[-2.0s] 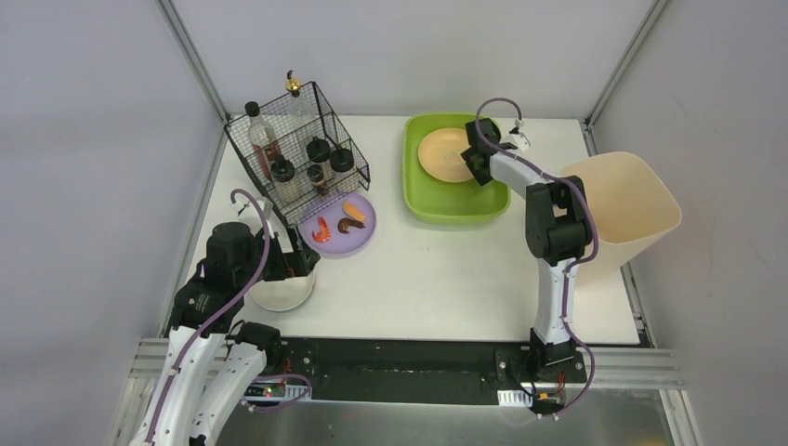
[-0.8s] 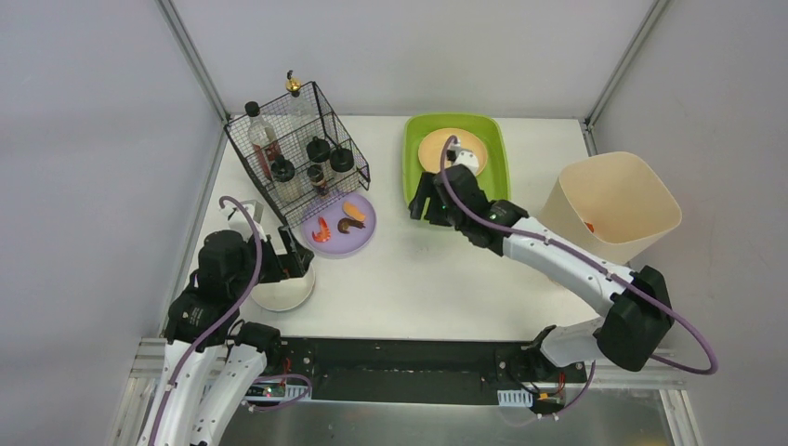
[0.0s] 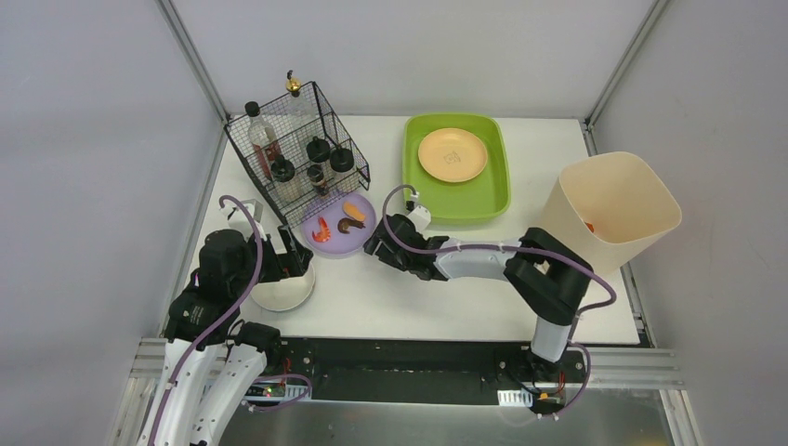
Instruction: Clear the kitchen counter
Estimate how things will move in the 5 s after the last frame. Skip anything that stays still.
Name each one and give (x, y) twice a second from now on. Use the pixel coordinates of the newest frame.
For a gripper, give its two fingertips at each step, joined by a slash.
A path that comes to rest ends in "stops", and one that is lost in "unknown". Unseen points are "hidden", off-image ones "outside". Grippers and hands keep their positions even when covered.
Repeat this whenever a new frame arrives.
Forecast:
purple plate: (337, 224) (337, 224) (337, 234) (344, 247) (391, 228) (443, 204) (537, 163) hidden hidden hidden hidden
red shrimp: (321, 230) (321, 230) (324, 245) (333, 263) (378, 247) (427, 226) (507, 183) (555, 172) (578, 188) (597, 201) hidden
orange food piece: (353, 212) (353, 212) (349, 219) (349, 230) (395, 216) (446, 198) (534, 171) hidden hidden hidden hidden
dark brown shrimp: (350, 224) (350, 224) (349, 232) (354, 244) (402, 232) (454, 216) (535, 191) hidden hidden hidden hidden
robot's right gripper: (365, 244)/(384, 253) (356, 238)/(369, 246) (362, 242)/(363, 243) (379, 256)/(379, 256) (409, 250)/(409, 250) (488, 218)/(488, 218) (576, 182)/(576, 182) (652, 186)/(652, 186) (690, 202)/(690, 202) (691, 201)/(691, 201) (698, 178)/(698, 178)

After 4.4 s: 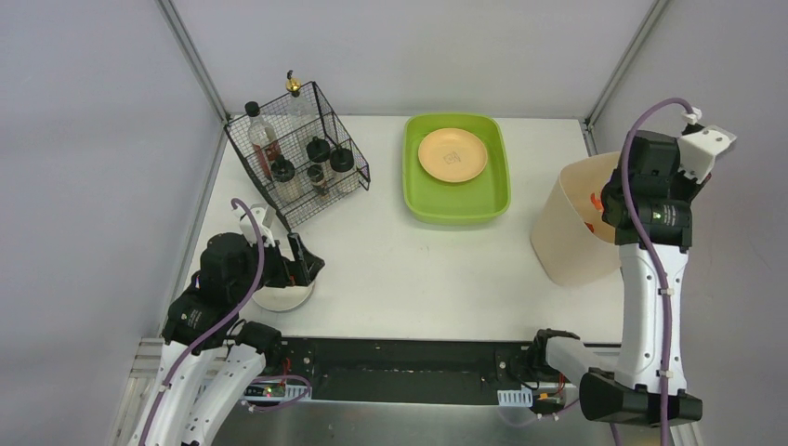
purple plate: hidden hidden hidden (660, 140) (602, 118) (512, 103) (455, 101) (440, 111) (442, 131) (443, 147) (445, 148)
robot's right gripper: (690, 204)/(690, 204) (700, 181)/(700, 181) (691, 160)/(691, 160) (678, 150)/(678, 150) (676, 131)/(676, 131) (556, 125)/(556, 125) (481, 126)/(481, 126) (464, 130)/(464, 130) (473, 153)/(473, 153) (465, 169)/(465, 169) (468, 172)/(468, 172)

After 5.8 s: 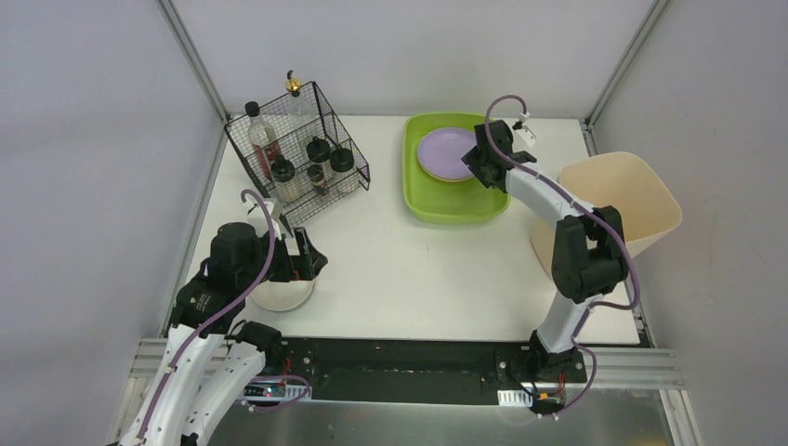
orange plate: (452, 155) (452, 155) (451, 158) (444, 177) (441, 185) (441, 186) (441, 186) (441, 186) (441, 186) (441, 186) hidden
purple plate: (451, 153) (451, 153) (451, 156) (444, 175) (441, 184) stops
green tub: (457, 169) (457, 169) (454, 172) (448, 191) (446, 198) stops
white bowl: (282, 281) (282, 281) (282, 281) (282, 281) (282, 281) (282, 281) (282, 281) (284, 282) (287, 284) (318, 286) (361, 246)
robot's left gripper: (294, 257)/(326, 257) (293, 256)/(326, 257) (290, 255)/(323, 256) (274, 252)/(309, 251) (241, 257)/(278, 249) stops
robot's right gripper: (469, 160)/(480, 172) (443, 185)/(456, 189) (433, 214)/(447, 215) (413, 245)/(426, 242) (384, 236)/(403, 232) (324, 263)/(345, 257) (299, 278)/(321, 272) (305, 281)/(320, 277) (315, 278)/(317, 277) (342, 279)/(344, 279) (381, 249)/(382, 248)

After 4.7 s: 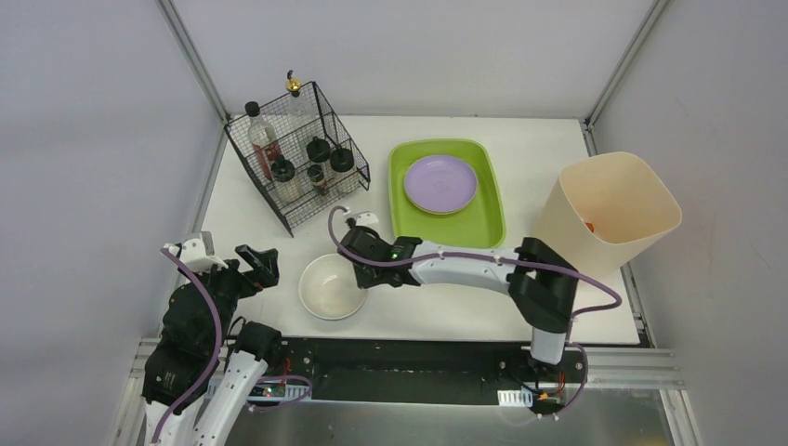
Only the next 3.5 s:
white bowl: (332, 287) (380, 219) (413, 187) (432, 167) stops
robot's right gripper: (360, 276)/(362, 276) (407, 218)/(409, 218) (447, 188)/(448, 188) (458, 179)/(459, 180) (463, 186)/(464, 187) (451, 173)/(467, 183) (444, 166)/(465, 177) (416, 210)/(453, 207)

